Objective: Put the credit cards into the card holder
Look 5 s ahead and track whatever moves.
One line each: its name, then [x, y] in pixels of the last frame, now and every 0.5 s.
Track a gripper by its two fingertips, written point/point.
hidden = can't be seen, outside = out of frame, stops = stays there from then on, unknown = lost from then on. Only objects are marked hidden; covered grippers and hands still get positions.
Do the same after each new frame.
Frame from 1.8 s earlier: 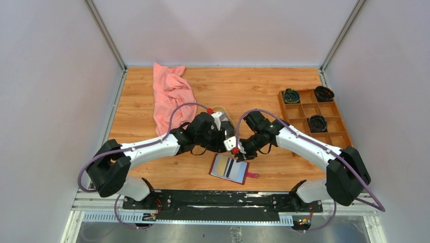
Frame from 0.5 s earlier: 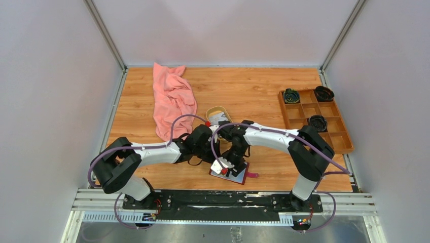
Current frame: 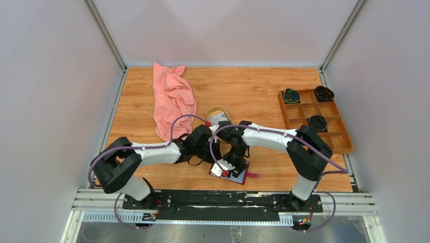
robot's left gripper: [222, 161]/[223, 161] [223, 160]/[223, 161] [222, 160]/[223, 161] [220, 150]/[223, 152] [201, 136]/[215, 143] [211, 149]/[224, 156] [227, 156]/[243, 165] [236, 167]/[246, 174] [237, 168]/[247, 176] [236, 168]/[243, 174] [234, 165]/[241, 170]
robot's right gripper: [237, 176]/[227, 170] [244, 180]/[235, 174] [244, 173]/[236, 166] [248, 160]/[244, 150] [255, 150]/[254, 140] [263, 145]/[264, 135] stops

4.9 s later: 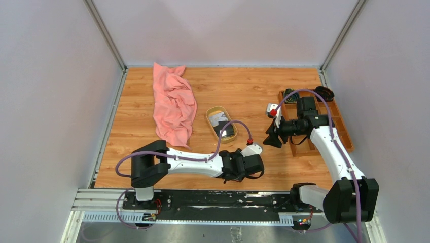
robot's left gripper: [234, 166]/[241, 171] [232, 163]/[241, 170] [221, 162]/[229, 174] [224, 156]/[230, 175] [232, 167]/[232, 183] [236, 169]/[235, 184] [236, 169]/[236, 180] [236, 170]/[236, 180] [236, 170]/[235, 180] [236, 170]/[235, 178] [235, 168]/[235, 175]

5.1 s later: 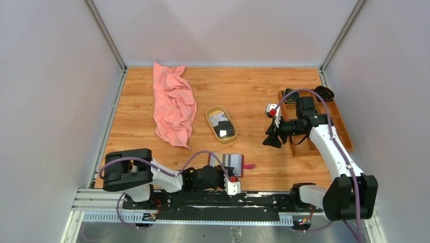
robot's left gripper: [235, 168]/[235, 173] [231, 165]/[232, 169] [230, 163]/[231, 167] [218, 150]/[227, 165] [200, 147]/[214, 162] [205, 150]/[220, 164] [205, 147]/[219, 160] [201, 142]/[216, 152] [208, 126]/[221, 130] [216, 119]/[226, 122] [218, 121]/[227, 124]
robot's right gripper: [263, 143]/[265, 134] [260, 144]/[261, 137] [237, 153]/[237, 153] [219, 161]/[219, 161] [217, 162]/[217, 162] [217, 163]/[217, 162] [219, 159]/[218, 158] [231, 139]/[231, 137] [243, 123]/[244, 115] [244, 128]/[245, 121] [243, 128]/[244, 121]

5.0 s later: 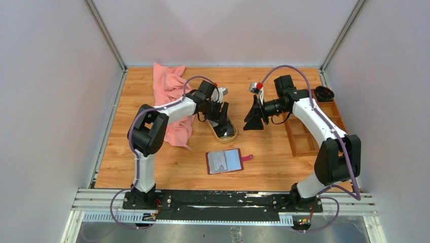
robot's left gripper: [218, 121]/[227, 124] [219, 120]/[228, 122] [223, 126]/[228, 126] [227, 127]/[230, 127] [230, 128]/[232, 128] [231, 129]/[232, 129] [231, 128]/[231, 128] [229, 123]/[229, 123] [227, 124]/[227, 124] [229, 123]/[229, 123] [225, 120]/[228, 123]
robot's right gripper: [243, 128]/[244, 121] [243, 128]/[244, 121] [243, 128]/[244, 121] [243, 128]/[244, 121] [243, 128]/[244, 122] [243, 129]/[244, 123] [243, 128]/[244, 122] [238, 128]/[237, 118] [234, 123]/[234, 114] [230, 125]/[230, 121] [230, 125]/[230, 125]

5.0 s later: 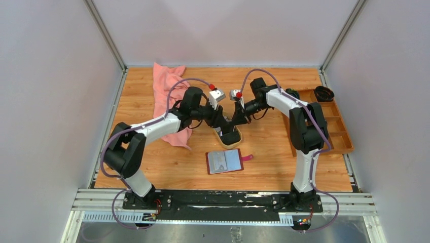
black credit card: [227, 128] [227, 128] [227, 128] [223, 121] [220, 115] [217, 110] hidden hidden [234, 161] stops
robot's left gripper: [224, 119]/[228, 123] [215, 117]/[220, 125] [220, 124]/[222, 129] [222, 127]/[222, 127] [215, 118]/[215, 118] [213, 115]/[213, 115] [218, 137]/[218, 137] [223, 147]/[223, 147] [229, 157]/[229, 157] stops
robot's right gripper: [230, 125]/[230, 125] [229, 125]/[229, 125] [230, 125]/[230, 125] [230, 126]/[230, 126] [233, 131]/[230, 118] [241, 123]/[239, 104] [249, 150]/[244, 129] [247, 155]/[242, 135] [242, 153]/[239, 142] [239, 156]/[236, 149] [236, 156]/[235, 153]

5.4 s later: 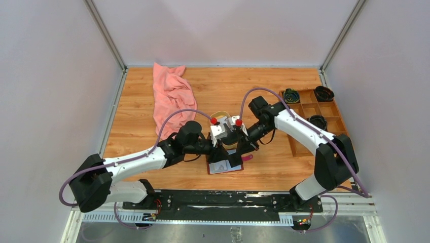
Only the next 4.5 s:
yellow oval tray: [226, 130] [226, 130] [228, 128] [233, 119] stops
black credit card: [234, 160] [237, 152] [241, 143] [240, 142] [234, 146] [233, 147] [232, 149] [232, 152] stops
robot's left gripper: [229, 154]/[230, 158] [213, 140]/[213, 140] [222, 141]/[222, 141] [232, 127]/[233, 127] [211, 129]/[216, 133] [219, 154]/[222, 155] [216, 157]/[217, 158] stops
robot's right gripper: [236, 155]/[236, 155] [240, 148]/[240, 148] [243, 139]/[243, 139] [243, 136]/[243, 136] [238, 141]/[238, 141] [237, 142]/[237, 142] [235, 144]/[235, 144] [234, 147]/[234, 147] stops

